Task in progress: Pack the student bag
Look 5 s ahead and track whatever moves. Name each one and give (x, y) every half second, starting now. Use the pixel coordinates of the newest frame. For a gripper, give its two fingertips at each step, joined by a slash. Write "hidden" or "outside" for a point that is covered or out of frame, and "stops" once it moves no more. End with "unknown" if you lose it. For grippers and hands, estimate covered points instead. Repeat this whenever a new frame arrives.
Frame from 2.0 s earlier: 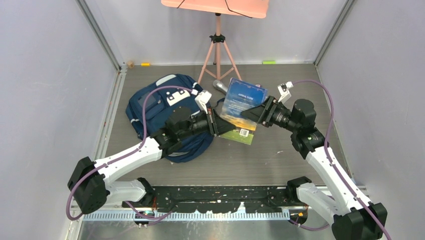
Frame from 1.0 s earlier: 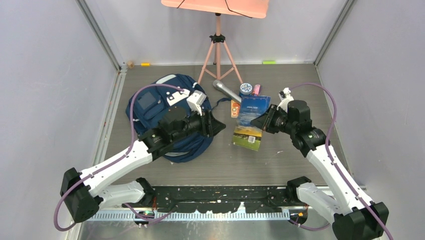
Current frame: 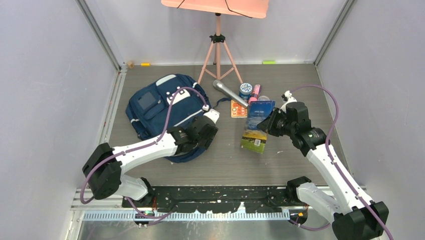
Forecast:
blue and green paperback book: (258, 126) (257, 127) (256, 129) (256, 129) (255, 129) (238, 137) (211, 141) (198, 138) (195, 134) (192, 129) (192, 131)
robot's left gripper: (197, 134)/(207, 140) (197, 132)/(206, 138) (196, 129)/(205, 136) (198, 130)/(201, 132) (195, 119)/(196, 120) (194, 114)/(195, 115) stops
robot's right gripper: (258, 126)/(260, 127) (258, 128)/(259, 128) (257, 128)/(259, 128) (257, 128)/(259, 129) (257, 128)/(258, 129) (242, 133)/(243, 134) (210, 145)/(211, 145) (200, 135)/(201, 135) (199, 130)/(201, 131) (189, 123)/(192, 125) (195, 126)/(205, 129)

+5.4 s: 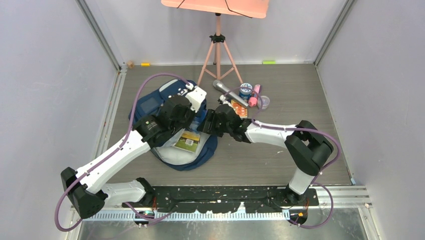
navy blue backpack: (173, 123) (173, 123) (174, 123) (175, 123) (184, 125) (187, 125) (188, 125) (189, 125) (191, 122) stops
blue and green paperback book: (192, 133) (187, 130) (184, 127) hidden hidden hidden hidden hidden hidden hidden hidden
robot's left gripper: (191, 114)/(192, 115) (191, 114)/(192, 115) (191, 113)/(192, 114) (200, 118)/(201, 119) (222, 123)/(223, 123) (219, 117)/(235, 125) (173, 122)/(192, 122) (160, 135)/(177, 130) (169, 141)/(184, 139) (177, 160)/(185, 158) (178, 154)/(182, 153)
robot's right gripper: (198, 130)/(206, 132) (193, 127)/(194, 127) (189, 122)/(192, 123) (210, 131)/(223, 132) (235, 128)/(251, 130) (237, 132)/(254, 133) (223, 137)/(237, 138) (221, 139)/(225, 139) (231, 123)/(232, 123) (232, 118)/(232, 118) (231, 118)/(231, 118)

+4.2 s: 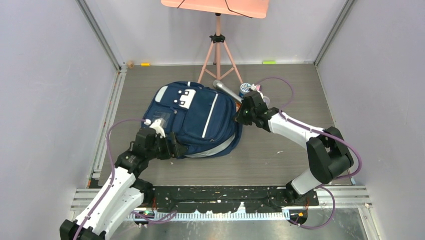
robot's left gripper: (173, 151)/(186, 149) (178, 156)/(183, 155) (178, 154)/(182, 153) (181, 156)/(181, 156) (188, 156)/(188, 156) (206, 152)/(206, 152) (223, 145)/(224, 145) (210, 142)/(222, 142) (185, 151)/(198, 148) (180, 163)/(194, 156) (182, 157)/(193, 151)
robot's right gripper: (234, 119)/(234, 119) (231, 118)/(231, 118) (231, 119)/(231, 119) (231, 119)/(231, 119) (229, 120)/(230, 120) (229, 119)/(229, 120) (228, 120)/(228, 120) (231, 117)/(239, 119) (224, 134)/(235, 133) (219, 148)/(229, 148) (218, 151)/(225, 151)

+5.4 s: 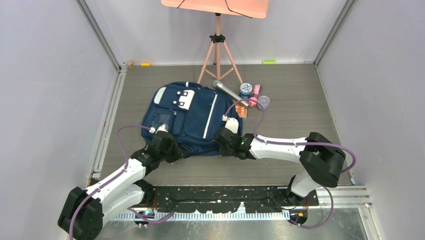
navy blue backpack: (193, 120) (186, 119) (184, 119) (184, 119) (184, 119) (184, 119) (184, 119) (182, 119) (179, 120) (175, 120) (174, 120)
robot's left gripper: (183, 154)/(185, 153) (172, 150)/(173, 149) (162, 148)/(164, 147) (159, 132)/(172, 130) (201, 134)/(209, 140) (218, 136)/(224, 142) (221, 138)/(224, 142) (219, 142)/(219, 142) (197, 150)/(198, 150) stops
robot's right gripper: (221, 150)/(221, 150) (225, 147)/(226, 147) (227, 142)/(228, 142) (227, 143)/(227, 143) (227, 143)/(228, 143) (228, 143)/(229, 143) (229, 143)/(229, 143) (233, 135)/(233, 135) (235, 132)/(235, 132) (208, 150)/(218, 145) (202, 153)/(212, 146)

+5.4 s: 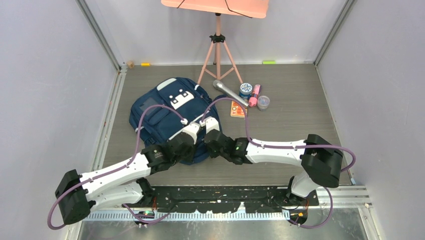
navy blue backpack: (175, 120) (175, 120) (174, 122) (173, 123) (173, 124) (174, 125) (176, 129) (177, 131) stops
robot's left gripper: (193, 151)/(194, 151) (191, 149)/(192, 149) (184, 151)/(184, 151) (186, 146)/(197, 150) (210, 134)/(221, 141) (212, 135)/(212, 135) (196, 147)/(196, 147) (189, 153)/(189, 153) (184, 156)/(184, 156) (175, 139)/(193, 142) (151, 137)/(168, 129)
robot's right gripper: (208, 147)/(209, 147) (214, 139)/(214, 139) (222, 130)/(222, 130) (221, 130)/(221, 130) (221, 131)/(221, 131) (222, 131)/(222, 131) (218, 132)/(218, 132) (218, 132)/(218, 131) (220, 126)/(222, 125) (219, 114)/(229, 109) (207, 112)/(215, 108)

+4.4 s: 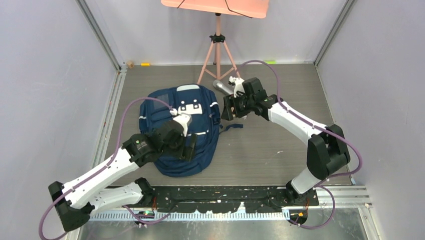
robot's left gripper: (178, 147)/(194, 152) (156, 131)/(174, 125) (154, 143)/(163, 138) (154, 133)/(155, 132) (155, 127)/(155, 126) stops
robot's right gripper: (222, 118)/(232, 113) (209, 111)/(218, 107) (203, 112)/(210, 109) (207, 123)/(214, 120) (208, 121)/(211, 119) (209, 121)/(212, 120) (211, 122)/(213, 121) (214, 123)/(214, 123) (212, 137)/(212, 137) (201, 155)/(201, 155) (186, 157)/(187, 157)

